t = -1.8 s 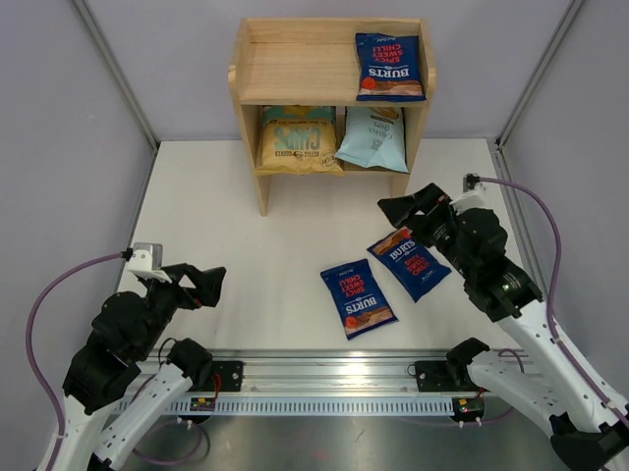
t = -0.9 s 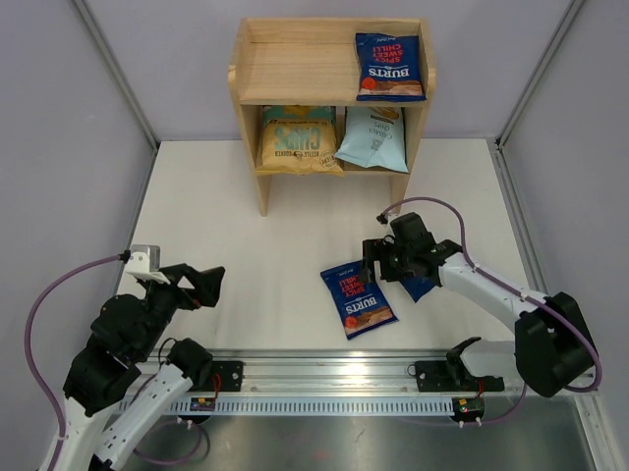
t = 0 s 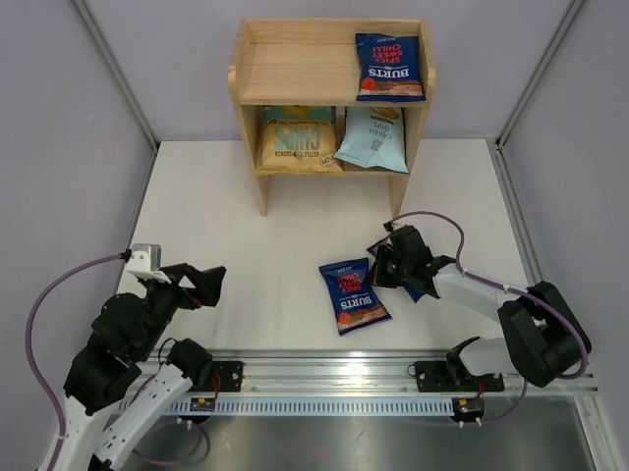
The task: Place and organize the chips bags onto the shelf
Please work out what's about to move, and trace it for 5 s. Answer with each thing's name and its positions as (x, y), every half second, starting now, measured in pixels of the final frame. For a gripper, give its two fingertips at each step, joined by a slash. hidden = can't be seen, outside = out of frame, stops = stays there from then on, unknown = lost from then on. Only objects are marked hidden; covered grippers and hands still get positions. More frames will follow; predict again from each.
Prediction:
blue Burts chips bag: (354, 295) (333, 268) (323, 244) (312, 233) (296, 245) (292, 253) (300, 285) (307, 306) (319, 306) (340, 285) (338, 273)
robot's left gripper: (188, 264)/(223, 266) (255, 269)/(279, 274) (265, 265)/(278, 275) (277, 262)/(273, 256) (280, 252)/(279, 251) (278, 251)/(278, 251) (284, 292)/(284, 293) (290, 308)/(290, 309) (300, 290)/(294, 315) (306, 256)/(304, 277) (321, 269)/(318, 271)
robot's right gripper: (366, 281)/(366, 281) (350, 256)/(350, 256) (343, 232)/(343, 232) (330, 220)/(330, 220) (308, 232)/(308, 232) (331, 250)/(334, 245) (353, 282)/(354, 273) (325, 297)/(319, 294) (342, 294)/(342, 294) (361, 277)/(361, 276) (358, 267)/(358, 267)

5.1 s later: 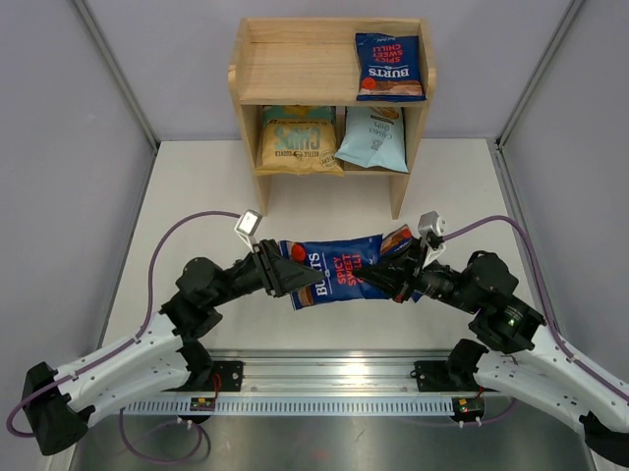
blue Burts chips bag: (335, 271) (325, 254) (302, 198) (288, 127) (299, 80) (313, 72) (322, 68) (326, 66) stops
robot's left gripper: (325, 270)/(324, 272) (320, 265)/(320, 265) (297, 204)/(298, 204) (281, 117)/(281, 116) (299, 79)/(299, 78) (312, 70)/(312, 70) (327, 75)/(329, 68) (332, 64)/(333, 62) (332, 66)/(339, 47) (320, 85)/(334, 52) (297, 107)/(319, 73)
robot's right gripper: (355, 266)/(355, 265) (363, 266)/(380, 244) (398, 245)/(427, 236) (403, 253)/(428, 251) (409, 255)/(431, 253) (408, 257)/(429, 257) (412, 257)/(432, 257) (414, 257)/(433, 258) (416, 259)/(434, 260) (413, 260)/(433, 261) (376, 258)/(408, 258)

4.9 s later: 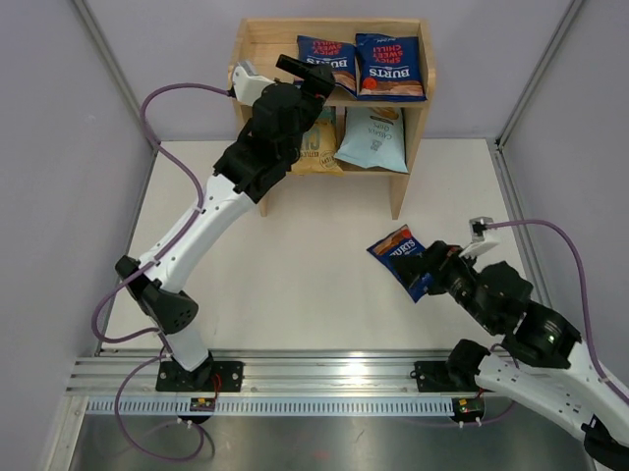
blue Burts chips bag: (409, 263) (409, 263) (409, 263) (409, 263) (406, 263) (380, 257) (354, 257) (332, 256) (323, 262) (331, 292) (343, 295)
robot's left gripper: (305, 101)/(325, 65) (245, 151)/(268, 124) (240, 245)/(272, 243) (248, 287)/(270, 305) (242, 286)/(266, 302) (281, 283)/(304, 292) (314, 261)/(333, 282) (335, 266)/(338, 270) (327, 273)/(328, 277) (331, 309)/(329, 314) (346, 308)/(343, 313)
robot's right gripper: (390, 256)/(418, 257) (380, 249)/(412, 252) (394, 235)/(425, 240) (394, 234)/(415, 237) (404, 241)/(404, 241) (377, 233)/(377, 233) (355, 230)/(355, 230) (334, 237)/(334, 237) (368, 238)/(381, 239) (354, 295)/(364, 270) (347, 319)/(345, 290)

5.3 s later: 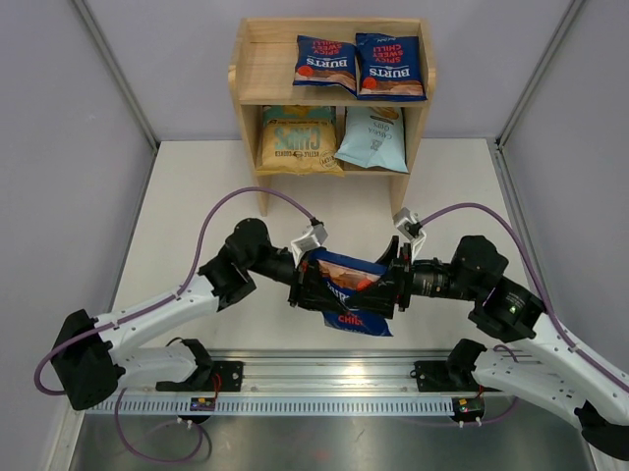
blue Burts chips bag: (350, 292) (357, 280) (362, 253) (351, 230) (344, 223) (316, 193) (268, 111) (250, 46) (257, 35) (268, 53) (273, 57)
robot's left gripper: (350, 307)/(348, 312) (345, 281)/(342, 314) (315, 252)/(316, 279) (326, 243)/(315, 274) (329, 242)/(327, 253) (306, 222)/(307, 225) (236, 113)/(237, 112) (242, 54)/(243, 49) (252, 52)/(255, 47) (266, 64)/(269, 58) (268, 68)/(276, 51)
robot's right gripper: (345, 300)/(348, 283) (352, 275)/(353, 273) (368, 247)/(368, 246) (353, 222)/(353, 220) (354, 215)/(354, 213) (383, 225)/(386, 204) (405, 230)/(418, 219) (411, 234)/(428, 228) (414, 236)/(433, 231) (419, 237)/(438, 233) (425, 238)/(444, 235)

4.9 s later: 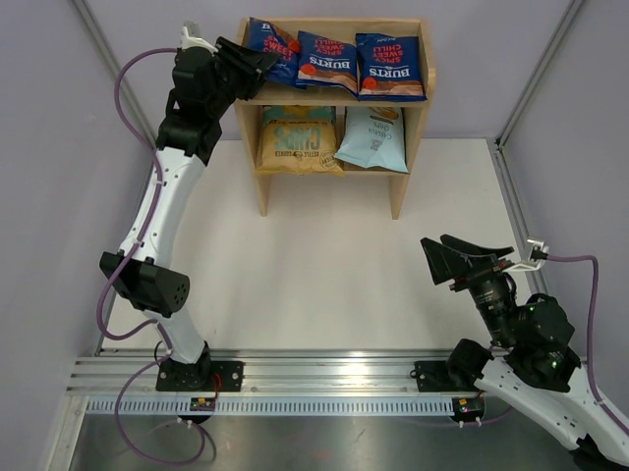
blue Burts chips bag: (274, 54) (269, 63) (273, 63) (282, 62) (283, 63) (276, 65) stops
robot's left gripper: (269, 65)/(274, 55) (260, 89)/(274, 65) (263, 83)/(267, 77) (280, 79)/(283, 74) (269, 83)/(279, 69) (260, 83)/(263, 78) (251, 88)/(263, 71) (216, 102)/(240, 75) (167, 192)/(203, 177) (168, 255)/(207, 251) (178, 259)/(216, 261)
robot's right gripper: (424, 238)/(443, 234) (428, 238)/(446, 235) (428, 238)/(445, 235) (432, 239)/(448, 237) (433, 241)/(449, 238) (433, 241)/(448, 239) (432, 241)/(447, 239) (429, 241)/(445, 240) (392, 237)/(430, 236) (420, 242)/(460, 243) (435, 251)/(475, 252)

